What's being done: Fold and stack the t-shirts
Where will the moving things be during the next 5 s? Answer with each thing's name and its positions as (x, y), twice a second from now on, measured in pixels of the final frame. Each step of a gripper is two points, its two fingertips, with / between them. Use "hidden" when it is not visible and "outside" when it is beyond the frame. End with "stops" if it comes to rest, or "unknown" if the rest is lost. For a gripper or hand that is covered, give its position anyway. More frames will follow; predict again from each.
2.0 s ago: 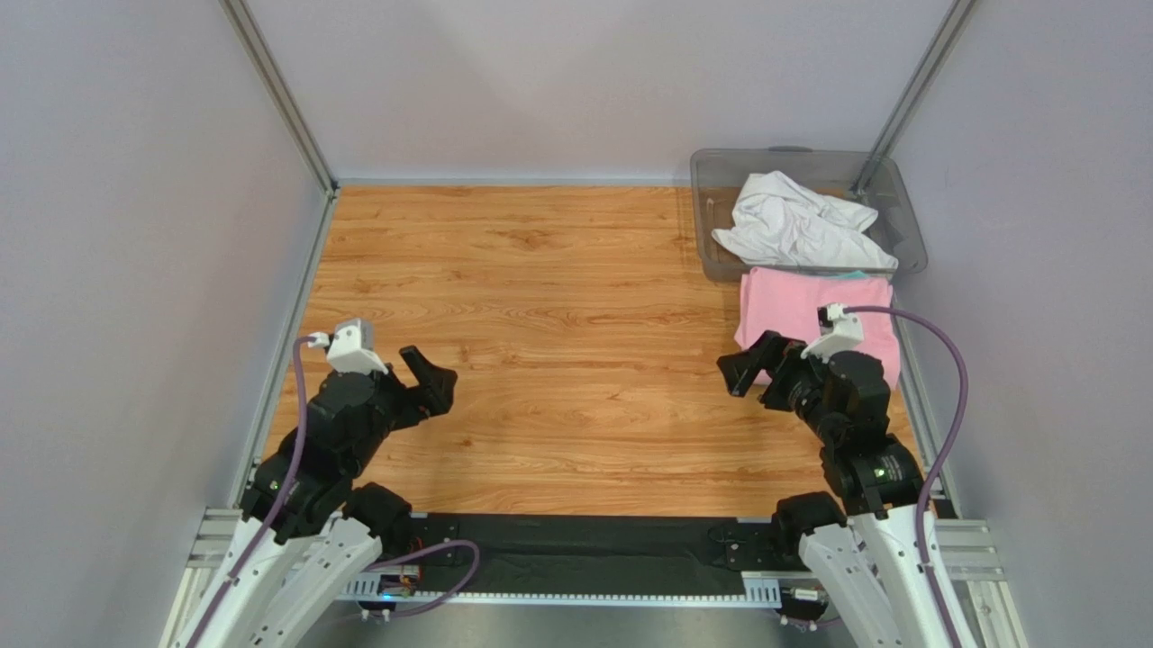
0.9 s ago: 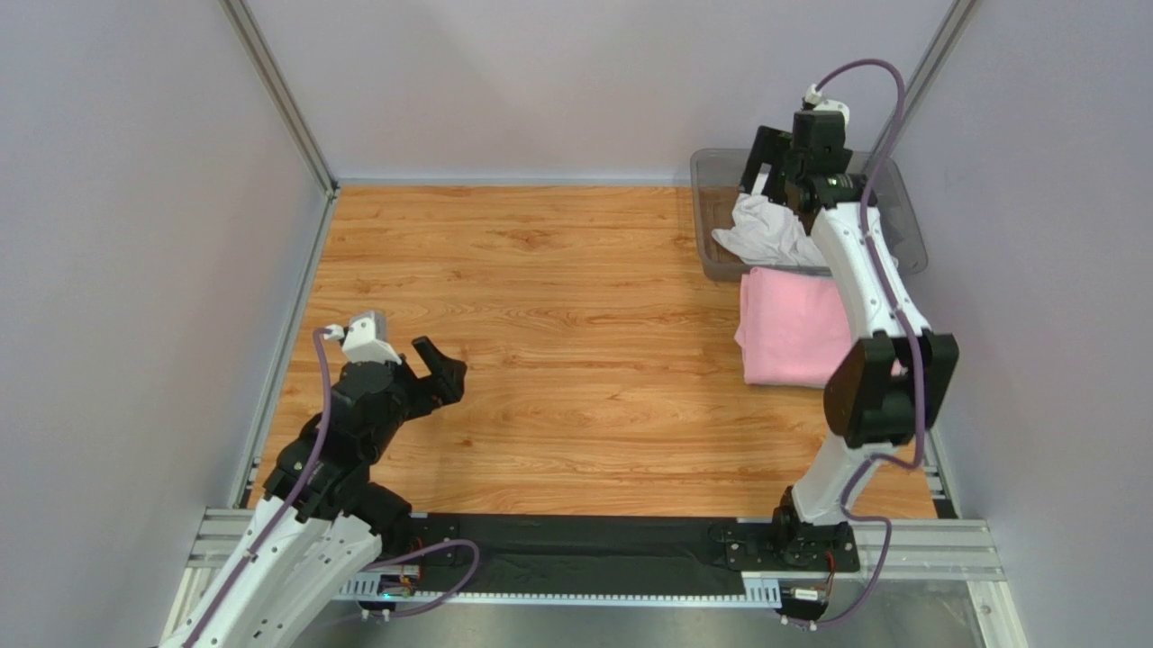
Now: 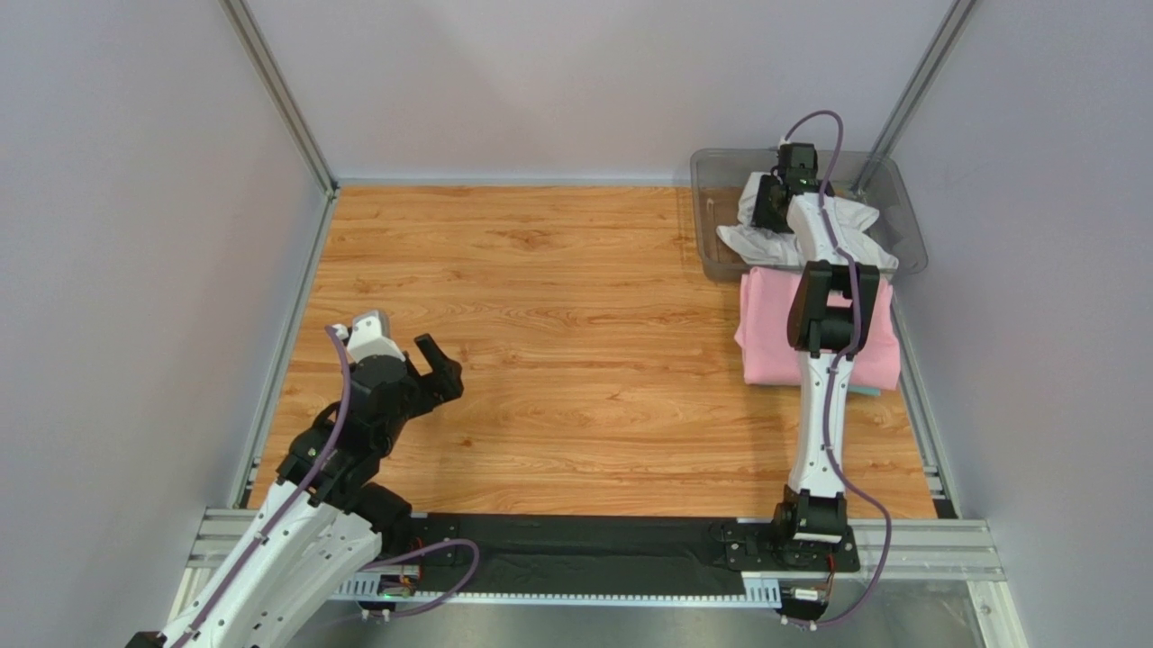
white t-shirt: (802, 229) (793, 223) (662, 161) (574, 304) (599, 375) (600, 378) (600, 378) (600, 378) (600, 372) (587, 364) (586, 388)
robot's left gripper: (410, 382)/(457, 364) (417, 387)/(464, 370) (434, 395)/(478, 381) (431, 405)/(472, 389) (434, 422)/(476, 403) (439, 425)/(482, 407) (448, 425)/(490, 407) (466, 425)/(506, 409) (507, 401)/(520, 396) (509, 355)/(509, 355) (417, 328)/(417, 328)
robot's right gripper: (762, 227)/(777, 230) (768, 193)/(768, 193) (696, 98)/(696, 98) (579, 228)/(579, 228) (654, 351)/(675, 352) (636, 371)/(687, 363) (611, 450)/(648, 432) (643, 446)/(644, 445) (658, 420)/(658, 420) (688, 378)/(688, 378) (787, 328)/(787, 328)

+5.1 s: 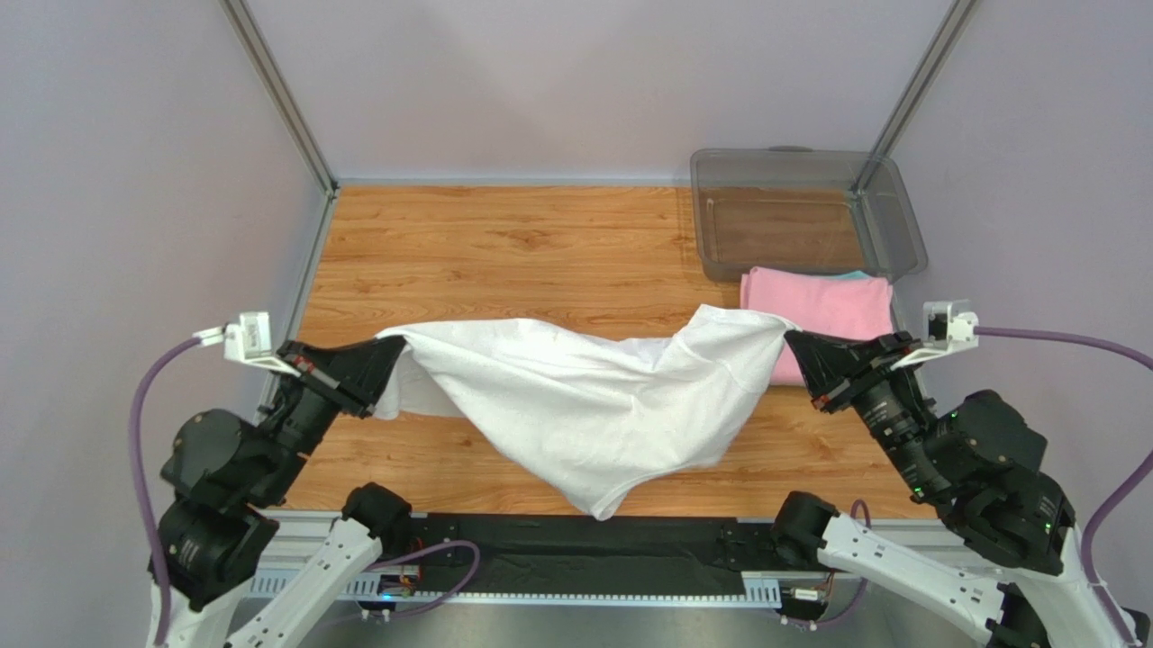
white t-shirt: (587, 394) (565, 382) (572, 388) (590, 374) (585, 375) (585, 378) (586, 378) (585, 374) (569, 346) (533, 351) (560, 281)
robot's left gripper: (403, 332)/(403, 332) (317, 364)/(317, 364) (420, 301)/(420, 301) (446, 324)/(494, 311) (515, 449)/(558, 466) (480, 479)/(529, 480) (507, 463)/(509, 463) (507, 413)/(507, 413) (401, 281)/(401, 281) (343, 210)/(343, 210) (442, 132)/(442, 132)
robot's right gripper: (790, 330)/(790, 330) (827, 332)/(827, 332) (752, 263)/(752, 263) (710, 308)/(710, 308) (723, 347)/(723, 347) (724, 354)/(724, 354) (722, 355)/(722, 355) (726, 350)/(726, 350) (764, 250)/(764, 250) (789, 202)/(789, 202) (700, 112)/(700, 112)

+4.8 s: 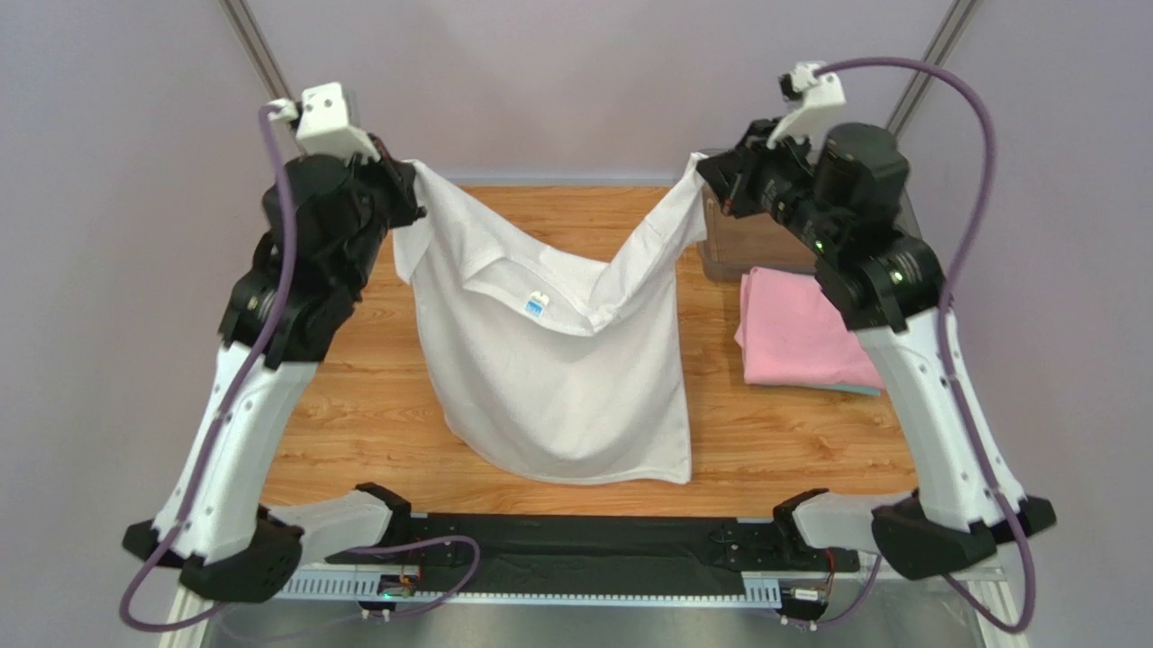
white t-shirt: (557, 344) (562, 218) (548, 310) (547, 357) (550, 360) (547, 355) (536, 347) (528, 358) (528, 367) stops
robot's left gripper: (413, 165)/(413, 165) (404, 88)/(404, 88) (420, 352)/(422, 351) (387, 409)/(429, 377) (429, 405)/(468, 377) (456, 408)/(495, 386) (481, 424)/(520, 407) (570, 452)/(610, 441) (569, 441)/(614, 437) (490, 412)/(538, 401) (448, 395)/(491, 373)
robot's right gripper: (706, 159)/(706, 159) (726, 61)/(726, 61) (703, 307)/(703, 307) (692, 345)/(742, 351) (621, 393)/(667, 384) (617, 387)/(664, 389) (579, 332)/(624, 331) (520, 309)/(560, 302) (536, 304)/(578, 293) (587, 295)/(637, 290) (587, 349)/(634, 345)

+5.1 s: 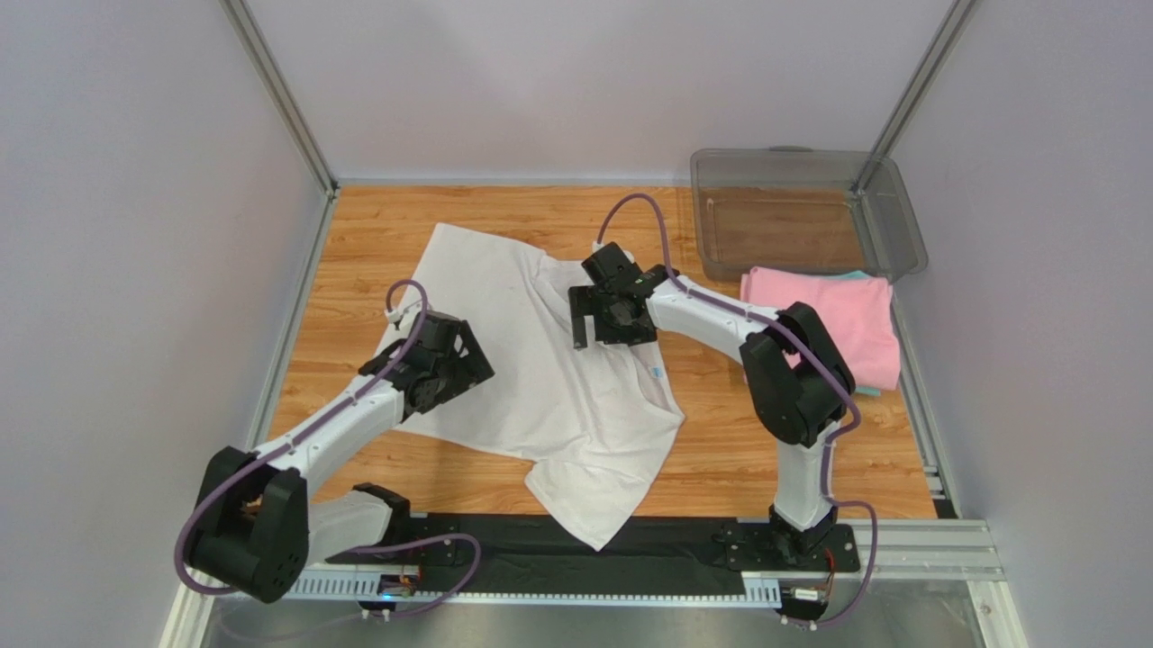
white t-shirt: (528, 369) (538, 354) (551, 332) (550, 333) (550, 333) (550, 333) (550, 333) (550, 334) (550, 339) (550, 354) (551, 354)
robot's left gripper: (445, 394)/(487, 371) (456, 397)/(496, 373) (482, 393)/(519, 370) (430, 415)/(469, 384) (382, 466)/(412, 429) (388, 457)/(406, 434) (398, 435)/(398, 435) (402, 436)/(402, 436) (402, 439)/(402, 439) (392, 449)/(392, 449) (388, 445)/(388, 445)
robot's right gripper: (583, 345)/(630, 341) (603, 307)/(648, 309) (618, 267)/(661, 271) (610, 267)/(658, 261) (645, 360)/(695, 359) (647, 365)/(697, 365) (648, 373)/(698, 372) (627, 466)/(672, 443) (655, 480)/(664, 475) (658, 516)/(658, 516) (664, 471)/(664, 471)

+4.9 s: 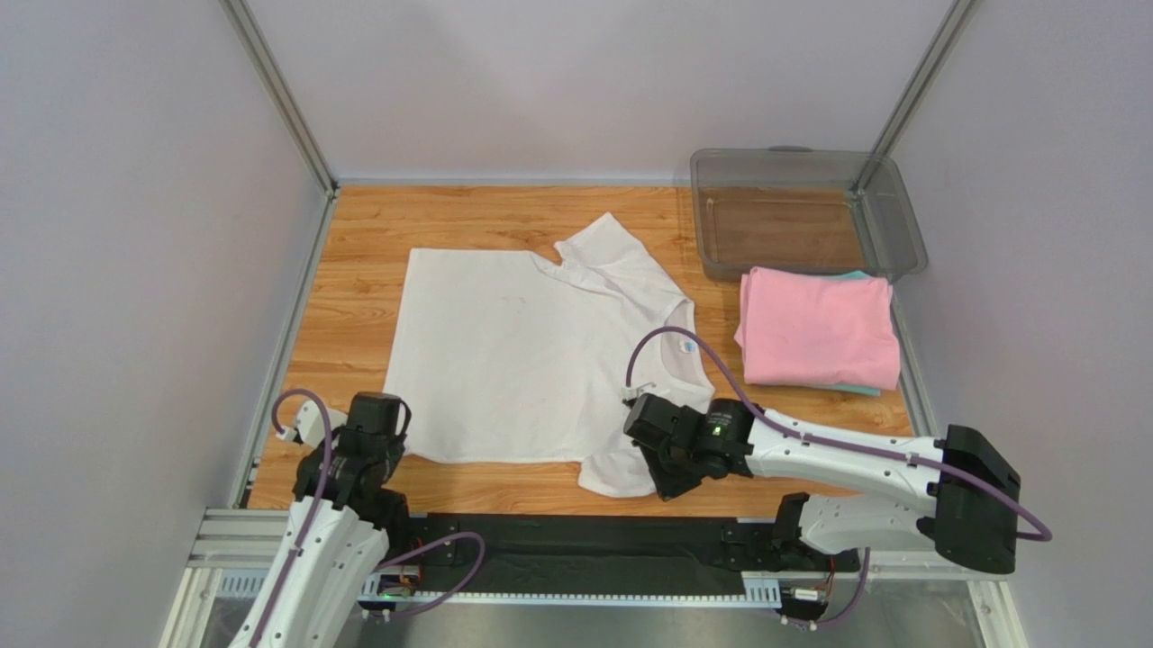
white t-shirt: (551, 356) (551, 345) (551, 336) (548, 331) (548, 330) (548, 329) (546, 332) (542, 360) (544, 380) stops
robot's left gripper: (388, 448)/(388, 448) (386, 428)/(386, 428) (389, 395)/(389, 395) (390, 377)/(390, 377) (381, 377)/(405, 350) (399, 364)/(432, 327) (428, 379)/(462, 347) (416, 418)/(450, 384) (399, 432)/(434, 396) (388, 355)/(428, 321) (394, 273)/(426, 254)
robot's right gripper: (661, 491)/(661, 491) (669, 417)/(669, 417) (669, 365)/(669, 365) (664, 340)/(664, 340) (648, 322)/(656, 321) (638, 349)/(687, 343) (628, 373)/(674, 371) (626, 408)/(672, 405) (638, 438)/(687, 434) (630, 357)/(684, 352) (657, 380)/(710, 372)

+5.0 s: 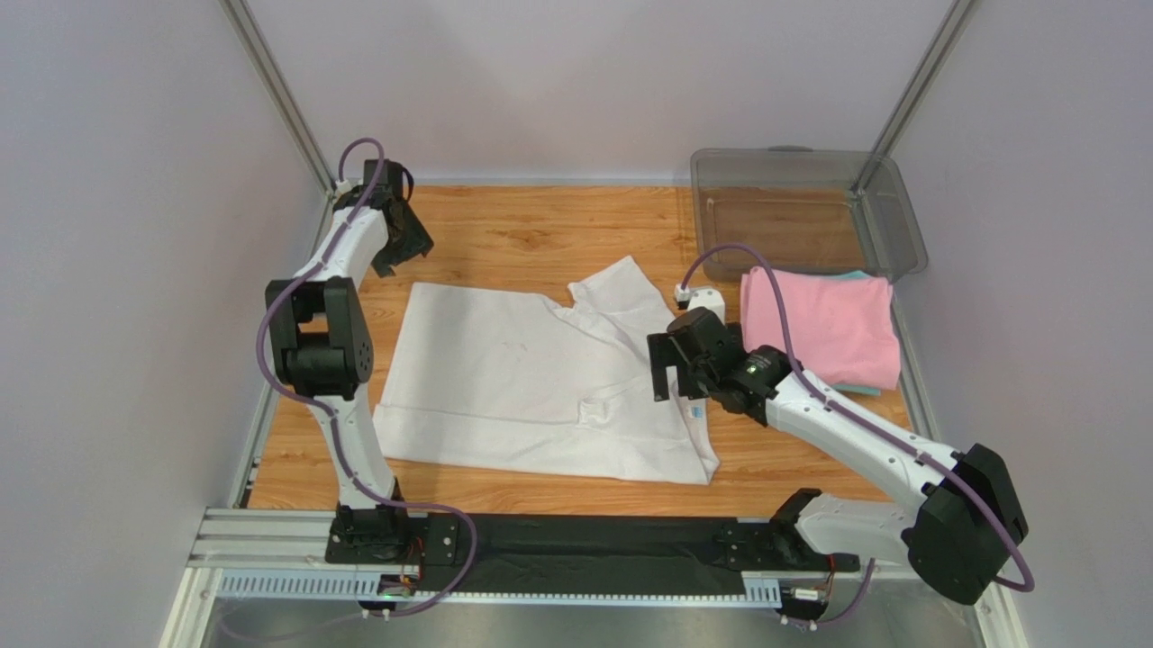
robot's left gripper: (394, 273)/(423, 255) (405, 287)/(424, 276) (416, 287)/(416, 287) stops
robot's right gripper: (661, 382)/(714, 374) (669, 383)/(722, 376) (667, 385)/(720, 378) (645, 324)/(697, 322) (610, 241)/(652, 240) (620, 251)/(631, 250) (629, 259)/(635, 258) (634, 255)/(634, 255) (633, 250)/(643, 249) (631, 263)/(631, 263) (641, 238)/(641, 238)

